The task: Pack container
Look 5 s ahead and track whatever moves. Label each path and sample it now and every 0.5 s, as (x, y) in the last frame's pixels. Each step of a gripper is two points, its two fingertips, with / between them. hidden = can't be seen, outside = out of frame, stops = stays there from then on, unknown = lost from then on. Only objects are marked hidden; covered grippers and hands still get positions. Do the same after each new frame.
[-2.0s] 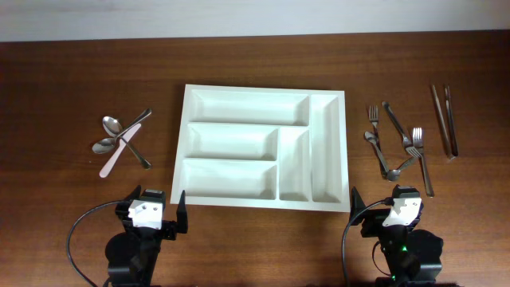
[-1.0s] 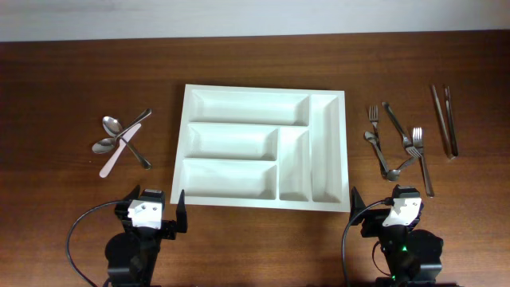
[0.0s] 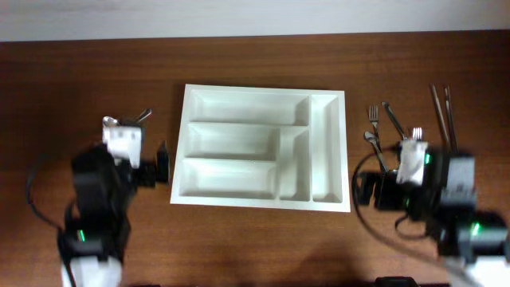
robot's left gripper: (119, 135)/(165, 140) (109, 115)/(151, 116) (112, 121)/(154, 122) stops
robot's right gripper: (354, 175)/(395, 177) (397, 105)/(441, 111) (416, 113)/(449, 120) (434, 122)/(456, 128) (434, 126)/(452, 130) (432, 131)/(447, 135) (431, 132)/(446, 136) (438, 122)/(457, 128) (447, 127)/(470, 134) (451, 135)/(457, 137) (449, 138)/(451, 139)

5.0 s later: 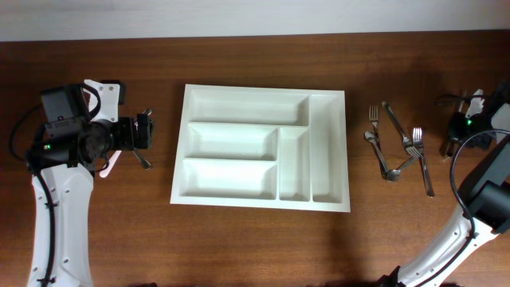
metal tongs: (456, 125) (427, 81) (355, 59) (255, 102) (252, 112) (257, 119) stops
robot's right gripper: (450, 138)/(452, 138) (447, 106)/(449, 106) (332, 73)/(333, 73) (250, 118)/(250, 116) (270, 114)/(271, 113) (275, 116)/(285, 94) (403, 69)/(437, 67) (407, 136)/(431, 144) (396, 121)/(410, 121) (394, 121)/(408, 121) (393, 128)/(401, 128)

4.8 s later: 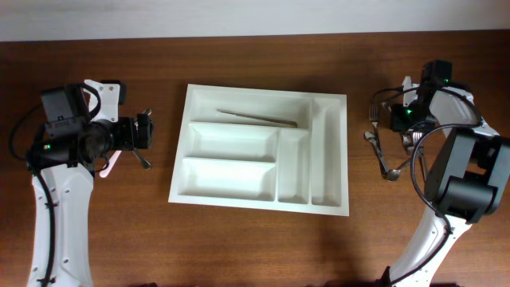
metal fork: (400, 131) (398, 132) (402, 131) (367, 122) (337, 118) (331, 132) (325, 146) stops
robot's right gripper: (391, 127)/(404, 127) (397, 131)/(398, 131) (403, 133)/(403, 133) (385, 107)/(386, 107) (325, 127)/(326, 127) (312, 138)/(328, 139) (380, 111)/(410, 116) (420, 145)/(446, 153) (415, 164)/(437, 169) (418, 161)/(433, 164) (423, 161)/(423, 161)

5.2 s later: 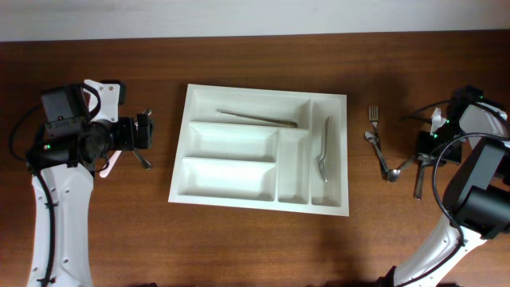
metal fork: (422, 164) (430, 138) (345, 124) (320, 143) (322, 150) stops
robot's right gripper: (422, 165)/(422, 165) (424, 129)/(425, 129) (344, 120)/(344, 120) (319, 139)/(319, 139) (319, 143)/(338, 144) (400, 130)/(420, 135) (373, 141)/(391, 145) (373, 139)/(390, 141) (373, 157)/(389, 158) (375, 148)/(387, 148) (374, 147)/(386, 147)

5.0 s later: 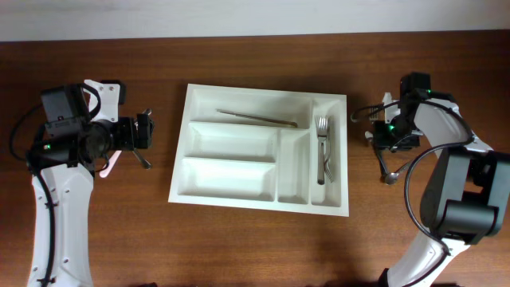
small metal spoon: (377, 152) (377, 152) (378, 153) (377, 155) (377, 155) (377, 155) (377, 155) (377, 155) (377, 155) (380, 153) (386, 130)
robot's right gripper: (374, 147)/(386, 147) (373, 152)/(376, 152) (374, 151)/(377, 151) (372, 149)/(380, 149) (374, 148)/(380, 147) (376, 148)/(378, 148) (374, 147)/(380, 147) (374, 147)/(380, 147) (375, 147)/(379, 147) (378, 149)/(378, 149) (383, 120)/(383, 120)

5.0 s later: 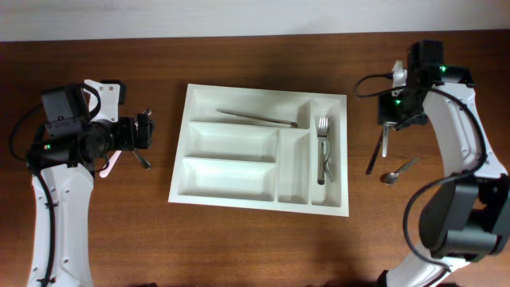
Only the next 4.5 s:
small metal spoon: (386, 130) (325, 136) (298, 170) stops
dark metal fork: (381, 141) (381, 141) (381, 141) (381, 141) (381, 141) (381, 141) (381, 141) (387, 146) (390, 136) (393, 128)
robot's right gripper: (383, 120)/(383, 120) (316, 130)/(316, 130) (295, 154)/(302, 154) (308, 119)/(329, 121) (389, 133)/(406, 138) (375, 140)/(388, 147) (378, 137)/(383, 140) (387, 146)/(387, 147) (391, 141)/(391, 141) (369, 123)/(369, 123)

